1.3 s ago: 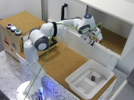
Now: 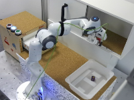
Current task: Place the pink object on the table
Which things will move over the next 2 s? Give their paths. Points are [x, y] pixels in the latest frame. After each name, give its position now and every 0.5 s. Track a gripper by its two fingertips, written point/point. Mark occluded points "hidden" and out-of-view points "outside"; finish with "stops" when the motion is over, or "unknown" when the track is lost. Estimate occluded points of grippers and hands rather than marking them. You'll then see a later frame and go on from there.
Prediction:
small pink object: [97, 40] [97, 40] [97, 41] [95, 43] [87, 47]
gripper: [102, 40]/[95, 36] [101, 39]/[98, 37] [102, 40]/[99, 38] [99, 42]/[97, 40] [91, 46]/[89, 44]

